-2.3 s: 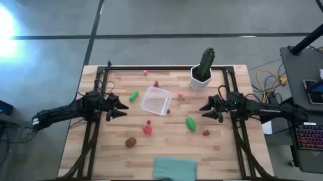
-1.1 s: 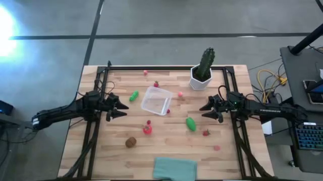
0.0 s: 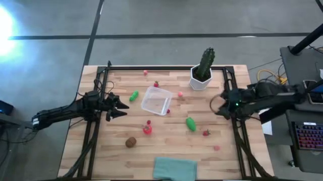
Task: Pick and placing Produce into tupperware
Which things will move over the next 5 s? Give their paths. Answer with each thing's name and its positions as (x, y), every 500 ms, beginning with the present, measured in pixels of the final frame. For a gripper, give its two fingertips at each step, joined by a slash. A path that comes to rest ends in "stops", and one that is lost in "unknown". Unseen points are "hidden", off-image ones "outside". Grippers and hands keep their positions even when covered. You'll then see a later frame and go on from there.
robot's right gripper: (217, 114)/(220, 109) (231, 141)/(233, 133) (225, 155)/(227, 146) (220, 154)/(224, 147) (220, 155)/(225, 150) (216, 148)/(223, 145) (214, 151)/(221, 148) (215, 151)/(220, 148) (215, 150)/(218, 149) (186, 143)/(188, 142) (164, 124)/(165, 122)

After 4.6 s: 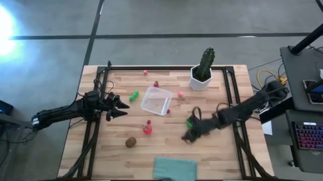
robot's right gripper: (180, 137)/(182, 136) (160, 123)/(161, 121) (154, 103)/(156, 100) (155, 103)/(159, 96) (171, 110)/(175, 102) (204, 129)/(211, 123) (212, 133)/(218, 128) (206, 133)/(209, 126) (209, 132)/(209, 124) (209, 136)/(207, 128) (208, 135)/(206, 127)

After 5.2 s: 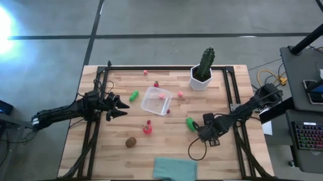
red strawberry: hidden hidden hidden hidden hidden hidden (176, 126) (169, 131) (170, 134) hidden hidden
robot's right gripper: (208, 135)/(206, 127) (207, 136)/(206, 128) (207, 137)/(205, 129) (206, 137)/(205, 130) (206, 135)/(204, 128) (204, 135)/(203, 130) (180, 121)/(181, 116) (172, 122)/(173, 117) (174, 134)/(172, 126) stops

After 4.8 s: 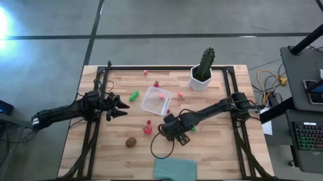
robot's right gripper: (175, 135)/(170, 128) (175, 135)/(170, 129) (171, 135)/(165, 129) (173, 134)/(167, 129) (172, 136)/(167, 130) (171, 136)/(167, 131) (170, 134)/(168, 130) (168, 134)/(166, 130) (161, 126)/(160, 122) (161, 103)/(161, 98) (157, 101)/(159, 94)

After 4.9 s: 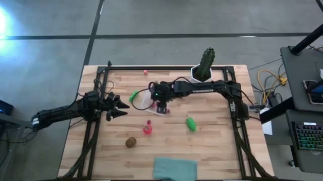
robot's right gripper: (157, 103)/(158, 97) (175, 99)/(177, 93) (177, 101)/(182, 96) (176, 95)/(182, 92) (178, 93)/(184, 91) (172, 93)/(178, 90) (185, 99)/(183, 93) (180, 94)/(178, 87) (183, 98)/(181, 92) stops

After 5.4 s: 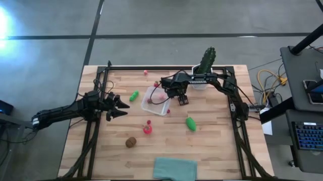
robot's right gripper: (182, 98)/(180, 92) (180, 97)/(180, 93) (180, 96)/(180, 93) (174, 94)/(174, 91) (162, 103)/(163, 98) (158, 89)/(161, 84) (153, 83)/(157, 81) (150, 81)/(154, 79) (153, 86)/(156, 81) (166, 102)/(167, 94) (162, 129)/(165, 121)

